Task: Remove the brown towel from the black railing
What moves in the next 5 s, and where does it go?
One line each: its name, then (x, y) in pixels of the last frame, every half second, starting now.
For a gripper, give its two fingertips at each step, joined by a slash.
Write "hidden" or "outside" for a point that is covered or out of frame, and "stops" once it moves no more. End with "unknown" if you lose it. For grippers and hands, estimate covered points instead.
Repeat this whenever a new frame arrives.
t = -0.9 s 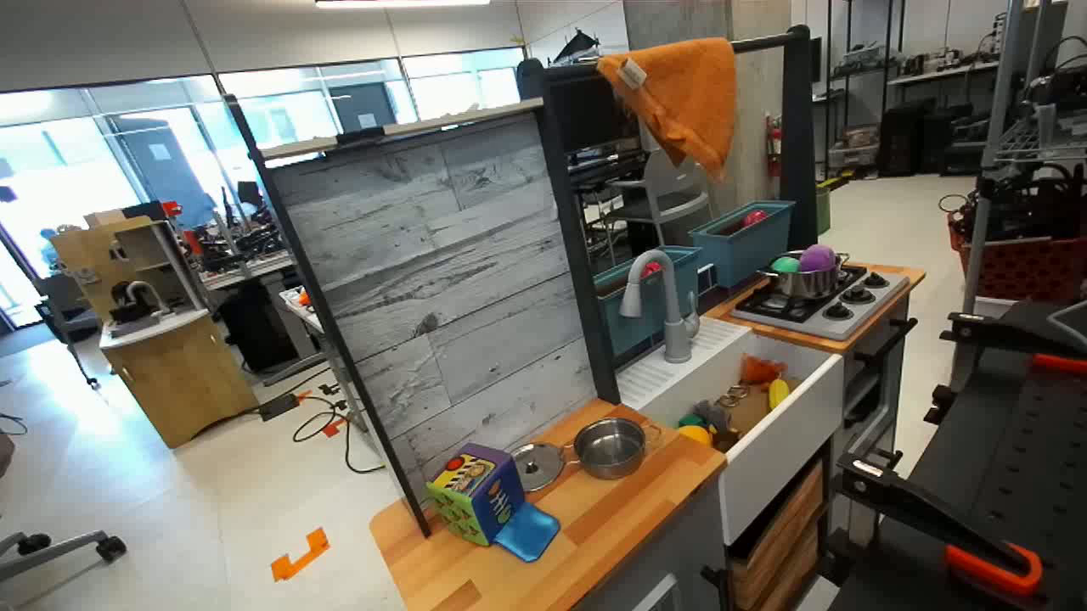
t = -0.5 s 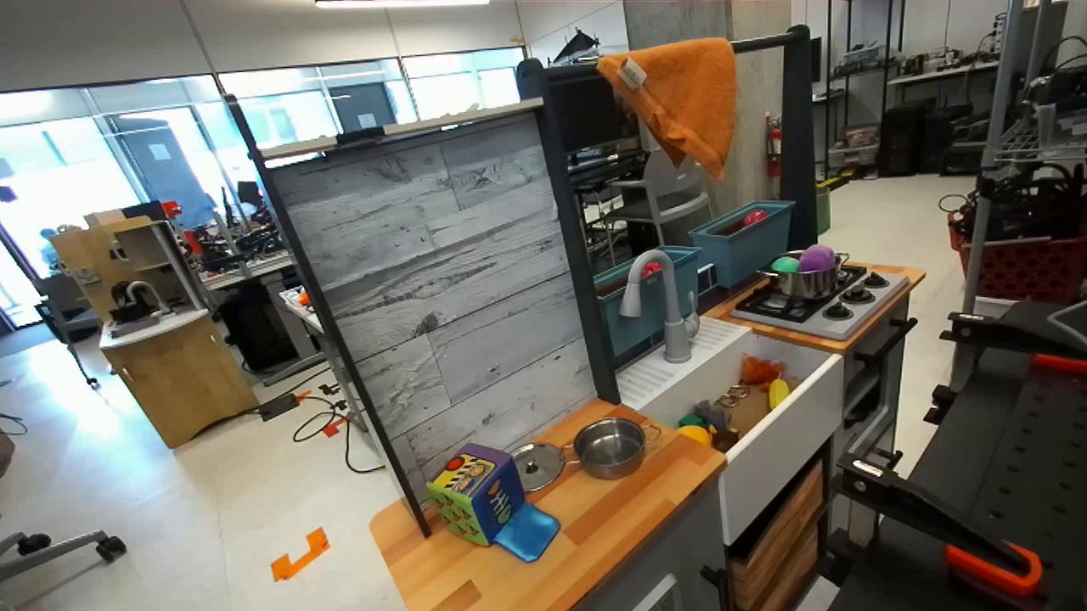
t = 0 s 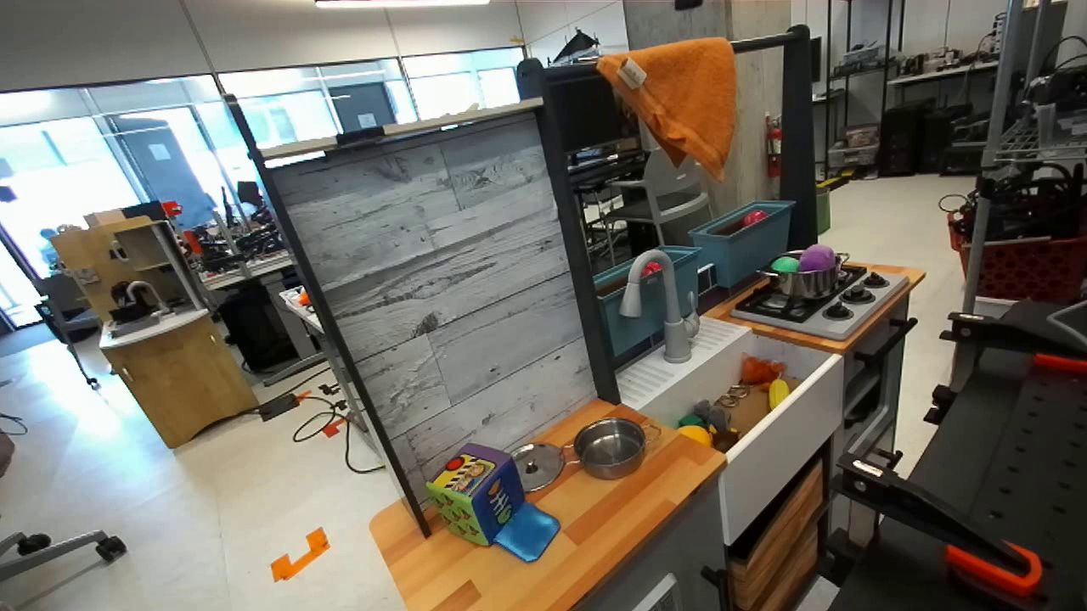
gripper: outside/(690, 4) outside/(642, 2) outside (672, 34)/(615, 18) (636, 48)/(595, 37) (636, 59)/(607, 56) (657, 49)/(603, 48) (650, 61)/(598, 60) (635, 77)/(606, 77) (629, 72)/(609, 71) (638, 69)/(604, 68)

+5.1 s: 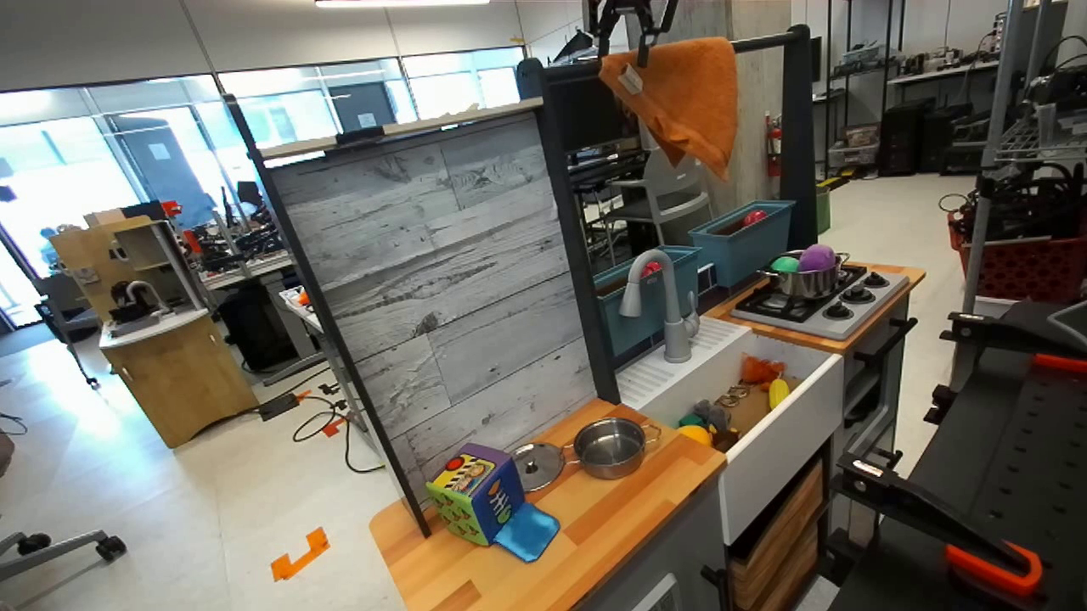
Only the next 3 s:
orange-brown towel: (681, 97) (679, 99) (678, 100) (670, 121) (705, 223) (743, 331) (771, 411)
gripper: (641, 67)/(603, 67) (619, 56)/(612, 56) (629, 56)/(626, 56) (642, 104)/(640, 104) (679, 220)/(676, 220) (734, 189)/(731, 190) (778, 147)/(742, 170)

